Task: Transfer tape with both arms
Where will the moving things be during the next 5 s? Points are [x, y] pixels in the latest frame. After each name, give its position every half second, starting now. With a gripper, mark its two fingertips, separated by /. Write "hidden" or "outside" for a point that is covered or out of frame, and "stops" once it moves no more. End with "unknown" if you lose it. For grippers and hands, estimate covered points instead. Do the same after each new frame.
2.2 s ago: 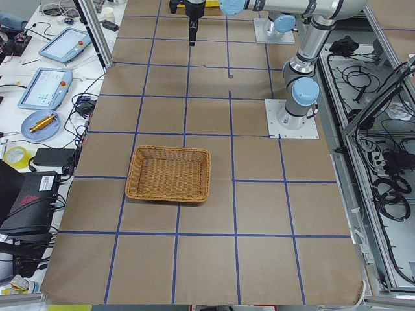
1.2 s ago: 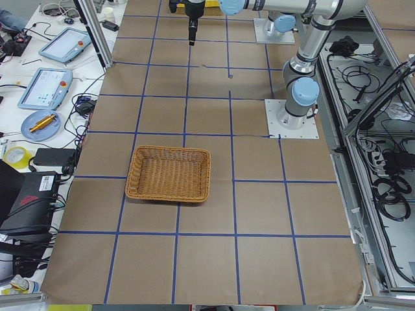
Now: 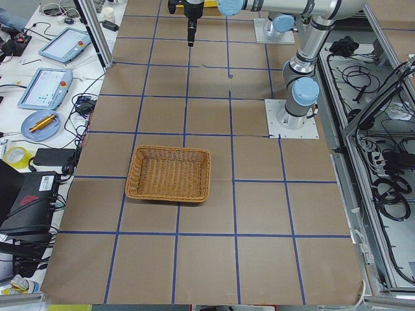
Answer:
robot's right gripper: outside outside outside outside outside outside outside outside outside outside [177, 31]/[180, 30]

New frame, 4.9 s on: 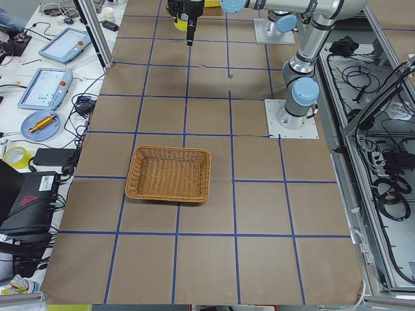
yellow tape roll: [183, 23] [187, 41] [191, 58] [192, 60] [194, 62] [195, 63] [195, 63] [195, 63] [195, 63] [193, 62] [192, 60]
robot's left gripper: [190, 46]/[192, 32] [190, 45]/[192, 32] [190, 46]/[193, 32] [190, 45]/[193, 32] [190, 45]/[193, 31] [189, 48]/[191, 34] [182, 53]/[183, 40] [184, 61]/[185, 49] [189, 69]/[190, 58] [194, 71]/[195, 65] [196, 71]/[197, 68]
robot's right gripper: [177, 26]/[180, 26] [179, 52]/[183, 51] [184, 60]/[187, 60] [187, 63]/[190, 62] [181, 60]/[190, 58] [174, 27]/[184, 23] outside outside outside stops

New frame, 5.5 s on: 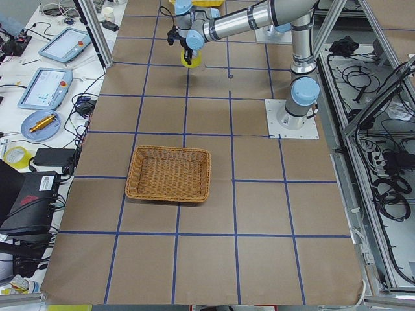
yellow tape roll: [191, 58] [183, 92] [176, 125] [168, 159] [169, 165] stops
robot's left gripper: [189, 65]/[190, 63] [176, 82]/[177, 79] [166, 127]/[168, 123] [161, 168]/[163, 164] [162, 181]/[164, 178] [159, 169]/[168, 156] [163, 114]/[171, 99] [177, 64]/[183, 53] [192, 42]/[197, 31] [200, 45]/[203, 33] [195, 46]/[197, 34]

